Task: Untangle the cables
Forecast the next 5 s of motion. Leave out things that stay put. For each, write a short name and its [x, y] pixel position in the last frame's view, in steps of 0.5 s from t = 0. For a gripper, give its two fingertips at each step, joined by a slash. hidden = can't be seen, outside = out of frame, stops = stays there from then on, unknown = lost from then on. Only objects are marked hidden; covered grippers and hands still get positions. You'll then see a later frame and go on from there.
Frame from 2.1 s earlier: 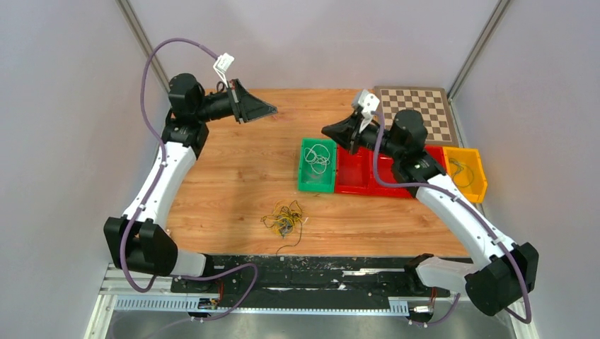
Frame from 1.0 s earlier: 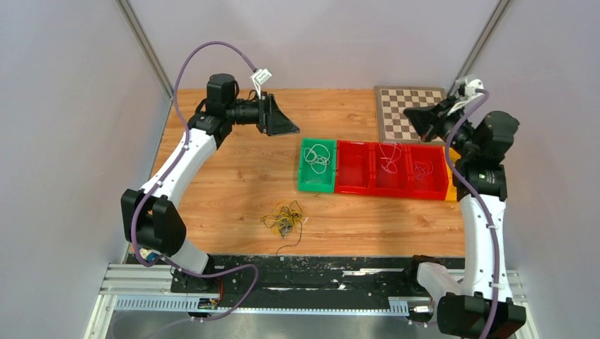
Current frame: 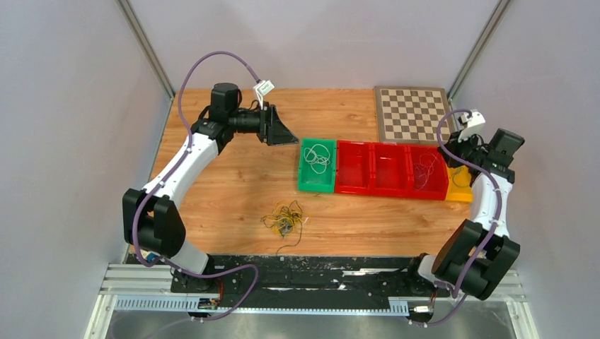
yellow cable: [286, 218] [286, 218] [286, 218] [286, 218] [287, 217] [287, 211] [281, 202] [280, 201] [266, 178] [243, 156] [216, 114]
yellow cable: [286, 218] [286, 218] [286, 218] [286, 218] [287, 217] [288, 212] [283, 203] [283, 202] [286, 193] [299, 202] [305, 209]
blue cable: [286, 227] [286, 227] [286, 227] [286, 227] [286, 225] [286, 217] [284, 207] [285, 206] [294, 202] [306, 214] [317, 221]
long black cable: [288, 226] [288, 226] [288, 226] [288, 226] [288, 226] [288, 221] [287, 216] [286, 216] [288, 208] [296, 213] [302, 218]
yellow cable: [286, 218] [286, 218] [286, 218] [286, 218] [287, 217] [288, 212] [282, 204] [282, 203] [287, 195] [300, 204] [307, 212]
short black cable: [286, 220] [286, 220] [286, 220] [286, 220] [286, 220] [286, 214] [282, 206] [282, 206] [289, 199] [301, 208] [310, 216]
robot's left gripper: [294, 136]/[300, 140] [291, 141]/[298, 146] [277, 168]/[284, 177] [275, 209]/[275, 225] [279, 210]/[281, 217] [278, 204]/[278, 204] [280, 198]/[280, 198] [270, 196]/[270, 196] [237, 153]/[237, 153] [183, 80]/[183, 80] [158, 32]/[158, 32]
robot's right gripper: [439, 148]/[439, 147] [424, 167]/[425, 166] [420, 168]/[442, 158] [368, 180]/[381, 166] [340, 201]/[349, 183] [311, 228]/[314, 202] [286, 201]/[286, 198] [290, 204]/[290, 202] [301, 203]/[301, 202] [319, 213]/[319, 212] [331, 222]/[331, 219]

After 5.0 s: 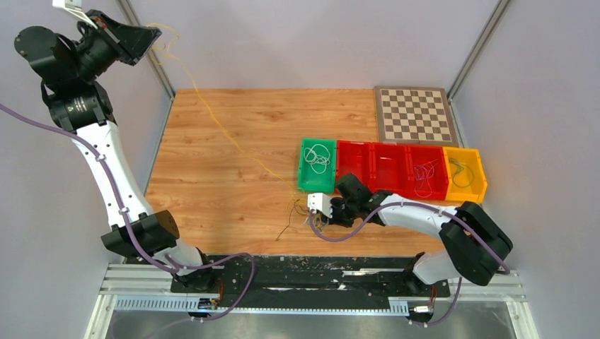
yellow cable: [214, 111] [165, 57] [219, 85] [300, 77] [351, 102] [357, 151] [351, 169] stops
robot's left gripper: [157, 28]/[157, 28] outside [205, 28]/[205, 28] [309, 40]/[309, 40] [362, 72]/[362, 72] [373, 112]/[373, 112] [360, 150]/[361, 152] [330, 129]/[334, 142] [283, 194]/[280, 211] [295, 188]/[289, 205] [289, 205]/[289, 205]
robot's right gripper: [331, 223]/[331, 218] [335, 229]/[335, 218] [317, 199]/[322, 168] [332, 145]/[350, 118] [362, 157]/[389, 140] [381, 152]/[411, 140] [380, 160]/[406, 150] [363, 174]/[381, 159] [334, 219]/[339, 201] [325, 221]/[329, 205] [321, 221]/[325, 209]

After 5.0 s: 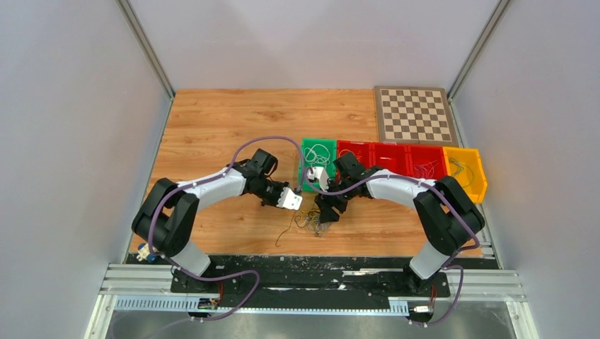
yellow cable: [307, 216] [291, 190] [239, 116] [217, 59] [288, 105] [342, 158] [349, 164] [352, 166] [353, 164] stops
blue cable: [321, 224] [324, 216] [337, 217] [347, 220] stops
long black cable: [308, 222] [303, 201] [309, 207] [319, 219] stops
yellow cable: [309, 217] [301, 198] [310, 204] [322, 217] stops
short black cable: [313, 219] [306, 200] [315, 206] [327, 218] stops
robot's left gripper: [289, 205]/[289, 205] [259, 166]/[259, 166] [205, 106]/[205, 106] [175, 57]/[175, 57] [262, 85]/[262, 85] [325, 122]/[325, 122] [340, 143]/[340, 143] [352, 162]/[352, 162] [354, 164]/[354, 164] [349, 154]/[364, 155] [310, 157]/[321, 176]
robot's right gripper: [321, 221]/[325, 209] [328, 214]/[329, 213] [344, 215]/[345, 214] [348, 224]/[351, 212] [338, 170]/[351, 144] [373, 147]/[397, 135] [372, 150]/[385, 145] [366, 151]/[380, 145] [376, 147]/[389, 143] [376, 147]/[389, 143] [371, 174]/[383, 162]

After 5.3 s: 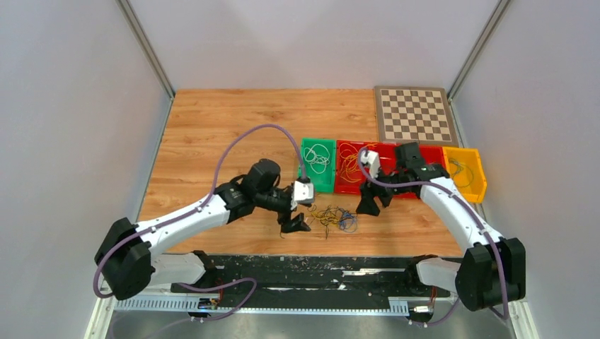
blue cable: [348, 221] [347, 222] [353, 219] [365, 218] [379, 224] [400, 225] [428, 226] [441, 213] [389, 189] [350, 187] [360, 173]
long black cable: [322, 220] [322, 220] [323, 210] [297, 191] [282, 181] [275, 184] [280, 184] [285, 183] [282, 186] [280, 193] [274, 195]
yellow cable: [323, 217] [325, 217] [330, 219] [316, 214] [303, 197] [278, 198] [275, 201] [282, 200] [290, 199] stops
short black cable: [329, 218] [329, 218] [335, 216] [322, 205] [299, 189] [277, 186] [276, 183] [280, 181] [293, 188] [293, 194] [292, 199]
robot's left gripper: [311, 205]/[311, 228] [307, 215]/[311, 231] [285, 192]/[285, 192] [219, 157]/[219, 157] [182, 130]/[182, 130] [158, 133]/[158, 133] [151, 143]/[151, 143] [154, 149]/[154, 149] [222, 172]/[229, 186] [295, 182]/[296, 211] [308, 189]/[308, 189]
robot's right gripper: [357, 211]/[364, 197] [345, 221]/[350, 208] [350, 217]/[350, 216] [369, 220]/[371, 217] [384, 228]/[385, 228] [406, 226]/[406, 225] [433, 223]/[433, 222] [453, 214]/[453, 213] [400, 181]/[400, 180] [353, 187]/[354, 186] [358, 180]/[358, 179]

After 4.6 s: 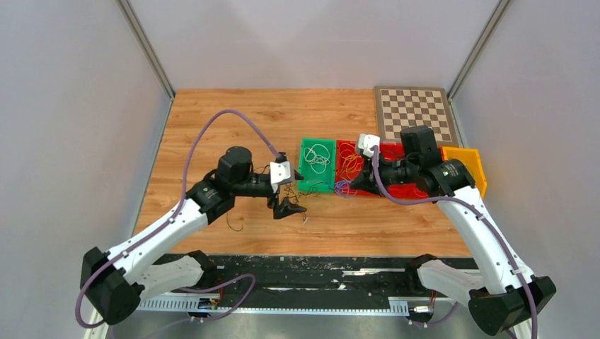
blue cable: [344, 188] [364, 170] [437, 168] [457, 167] [457, 169] stops
long black cable: [279, 195] [273, 195] [272, 196] [270, 199] [266, 205] [262, 211] [257, 213] [253, 212] [242, 208] [238, 205] [234, 204]
yellow cable: [292, 197] [291, 201] [290, 200] [285, 205] [277, 215] [270, 224] [266, 228] [265, 227] [251, 210] [241, 208] [230, 211]
short black cable: [292, 195] [292, 200] [286, 201] [282, 205] [276, 212] [271, 219] [267, 223] [266, 221] [251, 205] [243, 201] [234, 199]
robot's left gripper: [304, 179]/[307, 208] [290, 185]/[290, 185] [259, 195]/[259, 195] [262, 187]/[262, 187] [276, 175]/[276, 175] [257, 195]/[257, 195] [246, 190]/[246, 190] [242, 192]/[242, 192] [222, 171]/[237, 182] [248, 189]/[258, 207] [233, 202]/[233, 202]
robot's right gripper: [350, 187]/[350, 186] [374, 171]/[374, 170] [454, 160]/[455, 159] [459, 170]/[478, 167] [391, 157]/[408, 137] [311, 226]/[310, 205] [287, 231]/[287, 213] [277, 221]/[277, 218] [265, 203]/[265, 202] [258, 191]/[258, 190] [285, 170]/[285, 169]

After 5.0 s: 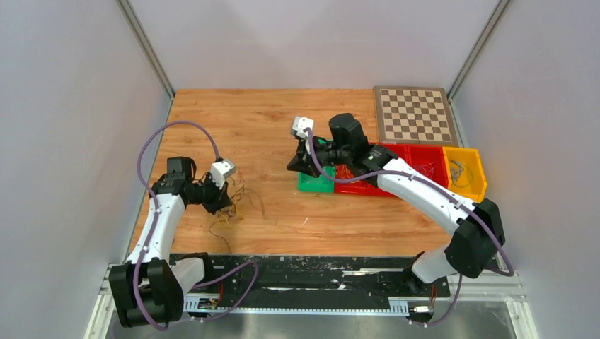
long black cable: [233, 204] [236, 202] [245, 195] [239, 173] [250, 133] [277, 100] [322, 91] [356, 88] [386, 83] [396, 69] [407, 81]
yellow cable: [229, 211] [231, 208] [237, 204] [227, 201] [223, 208] [222, 207] stops
short black cable: [233, 199] [236, 197] [241, 192] [230, 188] [225, 190] stops
robot's left gripper: [232, 203]/[232, 203] [233, 193]/[233, 193] [240, 183]/[240, 183] [229, 189]/[229, 189] [222, 195]/[224, 196] [215, 197]/[215, 197] [206, 197]/[210, 198] [202, 195]/[209, 196] stops
robot's right gripper: [287, 169]/[287, 168] [291, 180]/[297, 158] [246, 197]/[250, 187] [253, 150]/[253, 149] [270, 91]/[270, 90] [323, 36]/[325, 34] [417, 10]/[419, 9] [452, 4]/[454, 3] [443, 22]/[445, 21] [432, 17]/[434, 16] [446, 28]/[448, 28]

